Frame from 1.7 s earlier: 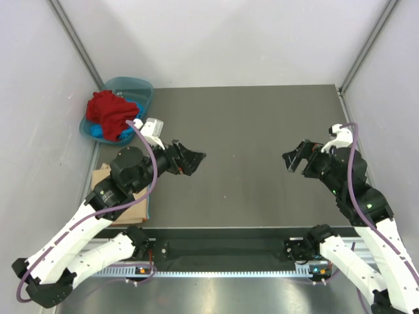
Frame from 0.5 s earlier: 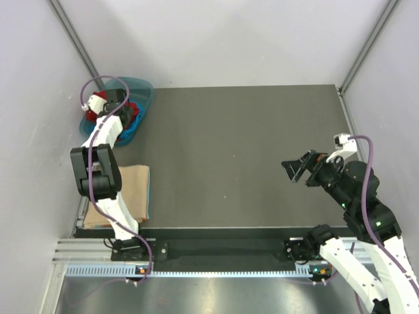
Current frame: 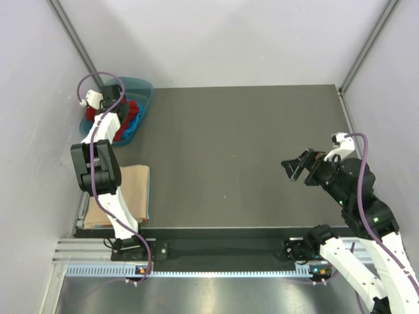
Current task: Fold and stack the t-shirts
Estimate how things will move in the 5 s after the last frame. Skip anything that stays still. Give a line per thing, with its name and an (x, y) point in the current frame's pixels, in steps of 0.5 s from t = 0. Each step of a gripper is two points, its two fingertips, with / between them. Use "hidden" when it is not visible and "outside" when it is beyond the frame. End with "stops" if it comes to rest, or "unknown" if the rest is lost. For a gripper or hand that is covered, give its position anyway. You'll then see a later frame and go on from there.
red t-shirt: (112, 115) (156, 106) (199, 96) (235, 157) (241, 175) (241, 175) (242, 153) (244, 146) (244, 157) (243, 162) (242, 166)
robot's left gripper: (124, 111)/(124, 111) (149, 102)/(149, 102) (217, 75)/(217, 75) (224, 207)/(235, 207) (199, 161)/(212, 156) (202, 152)/(213, 146) (211, 125)/(211, 125) (203, 99)/(203, 99) (191, 184)/(198, 181) (228, 172)/(240, 174) (250, 185)/(262, 189)
robot's right gripper: (283, 161)/(304, 162) (283, 160)/(304, 162) (287, 152)/(309, 156) (281, 159)/(302, 166) (268, 151)/(280, 153) (258, 135)/(271, 137) (267, 120)/(267, 120) (315, 89)/(315, 89) (292, 180)/(294, 182) (287, 175)/(296, 180) (281, 191)/(288, 197)

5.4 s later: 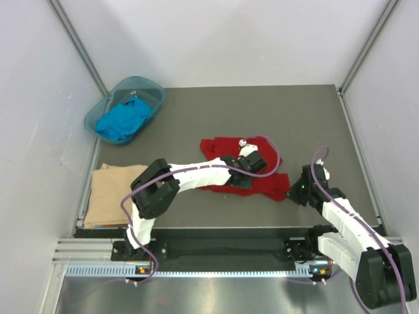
red t-shirt: (242, 166) (251, 156) (260, 143) (243, 164) (241, 167) (243, 131) (247, 119) (243, 143) (241, 154) stops
robot's left gripper: (243, 184)/(243, 184) (205, 99)/(205, 99) (191, 101)/(191, 101) (185, 137)/(185, 137) (168, 156)/(168, 156) (181, 56)/(181, 56) (188, 71)/(188, 71) (165, 140)/(174, 135) (219, 163)/(227, 166) (237, 179)/(246, 182) (240, 175)/(249, 177)
robot's right gripper: (287, 194)/(287, 194) (329, 117)/(329, 117) (351, 106)/(351, 106) (318, 155)/(318, 155) (296, 192)/(296, 192) (331, 100)/(331, 100) (338, 68)/(338, 68) (253, 183)/(255, 183) (285, 142)/(300, 147) (290, 154)/(303, 159) (288, 156)/(300, 161)

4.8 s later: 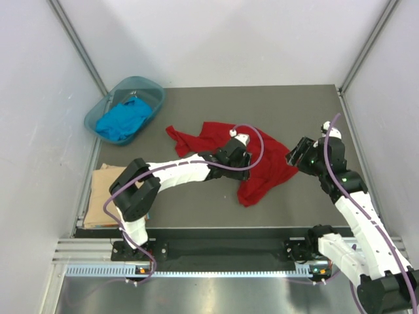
red t-shirt: (241, 154) (241, 154) (238, 149) (238, 148) (222, 145) (218, 148) (218, 149) (219, 150) (219, 150) (220, 148) (237, 150)
robot's left gripper: (239, 174)/(249, 177) (242, 171)/(242, 171) (193, 138)/(193, 138) (184, 142)/(184, 142) (149, 110)/(149, 110) (133, 109)/(133, 109) (133, 110)/(133, 110) (142, 118)/(142, 118) (143, 118)/(143, 118) (148, 119)/(148, 119) (167, 89)/(167, 89)
robot's right gripper: (288, 156)/(301, 161) (285, 161)/(296, 167) (286, 176)/(294, 184) (286, 177)/(291, 184) (275, 177)/(282, 186) (261, 176)/(268, 185) (258, 182)/(264, 190) (262, 186)/(265, 194) (260, 184)/(262, 192) (277, 188)/(277, 188) (340, 115)/(340, 115)

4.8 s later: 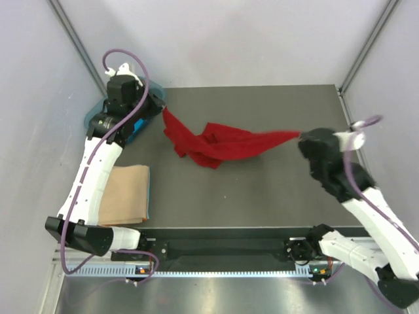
red t-shirt: (221, 143) (271, 166) (252, 180) (265, 98) (249, 92) (255, 167) (253, 179) (247, 165) (248, 159) stops
robot's left gripper: (164, 103)/(164, 103) (145, 90)/(145, 90) (172, 88)/(172, 88) (164, 31)/(164, 31) (127, 37)/(127, 37) (43, 61)/(43, 61) (124, 27)/(124, 27) (183, 84)/(183, 84) (188, 77)/(188, 77) (186, 96)/(186, 96) (180, 96)/(180, 96)
robot's right gripper: (304, 134)/(304, 134) (399, 134)/(399, 134) (315, 105)/(315, 105) (348, 25)/(348, 25) (401, 46)/(401, 46) outside (365, 82)/(365, 82) (314, 97)/(314, 97) (310, 89)/(310, 89) (312, 97)/(312, 97) (320, 99)/(320, 99)

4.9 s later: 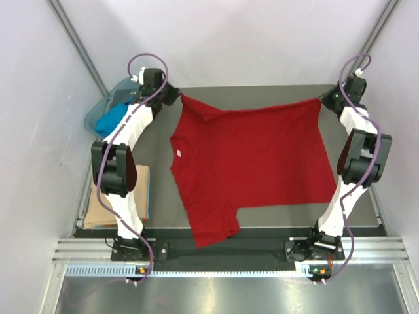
red t-shirt: (249, 161) (249, 168) (249, 173) stops
robot's left gripper: (180, 92)/(180, 92) (180, 123)/(180, 123) (182, 146)/(182, 146) (179, 152)/(179, 152) (182, 158)/(182, 158) (178, 145)/(184, 141) (187, 154)/(193, 150) (185, 169)/(191, 166) (186, 175)/(193, 171) (192, 171)/(192, 171) (192, 168)/(192, 168)
robot's right gripper: (319, 98)/(319, 98) (318, 122)/(318, 122) (320, 130)/(320, 130) (322, 134)/(322, 134) (322, 137)/(323, 139) (309, 130)/(315, 135) (242, 152)/(249, 154) (219, 159)/(226, 161) (219, 157)/(227, 161) (223, 160)/(225, 161) (225, 155)/(225, 155)

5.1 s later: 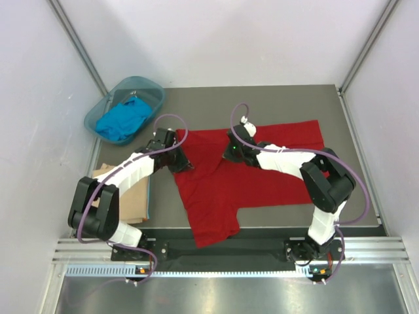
robot's left gripper: (191, 168)/(193, 167) (186, 175)/(193, 171) (192, 175)/(192, 175) (198, 153)/(198, 153) (197, 125)/(197, 125) (203, 120)/(203, 120) (203, 125)/(203, 125) (201, 124)/(201, 124) (201, 123)/(201, 123) (196, 129)/(196, 129) (191, 147)/(191, 147)
robot's right gripper: (223, 155)/(223, 155) (213, 150)/(214, 150) (212, 153)/(214, 153) (211, 149)/(216, 151) (215, 142)/(223, 143) (212, 152)/(216, 152) (205, 147)/(209, 146) (205, 149)/(210, 149) (210, 149)/(210, 149) (219, 147)/(219, 147) (225, 158)/(225, 158)

